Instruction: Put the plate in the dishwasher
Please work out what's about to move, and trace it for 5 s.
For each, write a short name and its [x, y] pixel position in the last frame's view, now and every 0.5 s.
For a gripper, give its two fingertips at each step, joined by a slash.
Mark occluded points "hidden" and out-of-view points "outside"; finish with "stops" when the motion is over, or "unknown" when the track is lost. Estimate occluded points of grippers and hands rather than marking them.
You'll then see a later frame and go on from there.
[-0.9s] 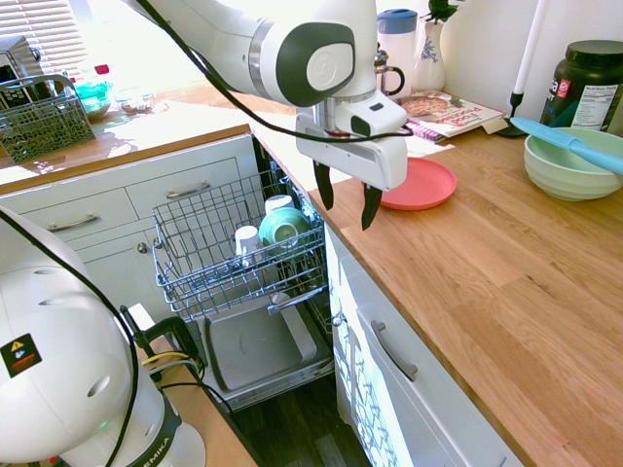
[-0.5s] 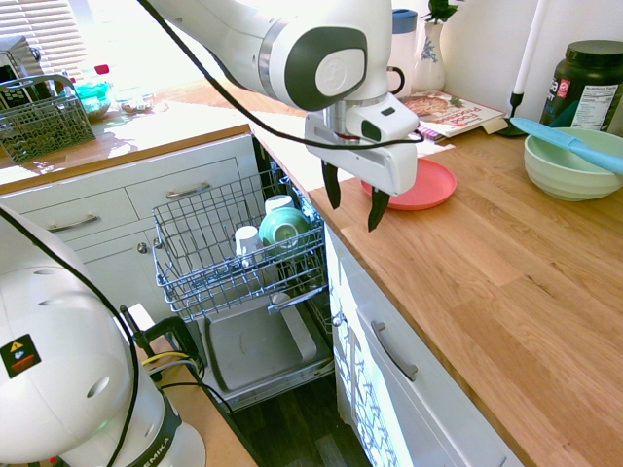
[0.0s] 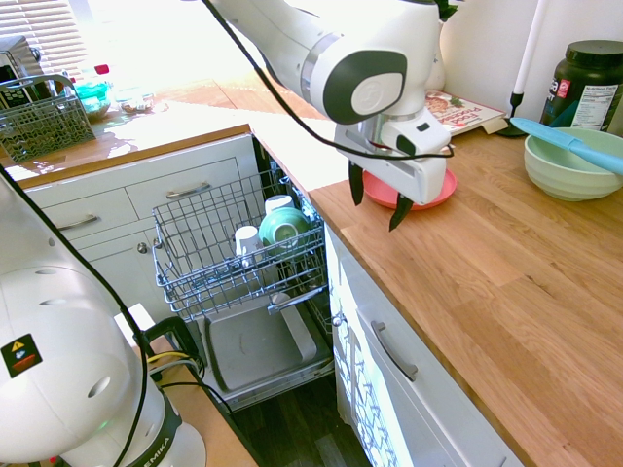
red plate: [409, 184] [409, 184] [409, 184] [409, 184] [406, 183] [396, 178] [393, 166] [360, 82] [236, 153] [216, 209] [210, 221]
robot gripper: [357, 204]/[391, 231] [396, 194]/[426, 224] [416, 190]/[445, 221] [416, 184]/[444, 216] [417, 190]/[433, 208] [416, 194]/[421, 204] [424, 170]/[427, 179] [393, 61]/[399, 65] [249, 125]/[254, 126] [215, 183]/[221, 181] [208, 194]/[214, 192]

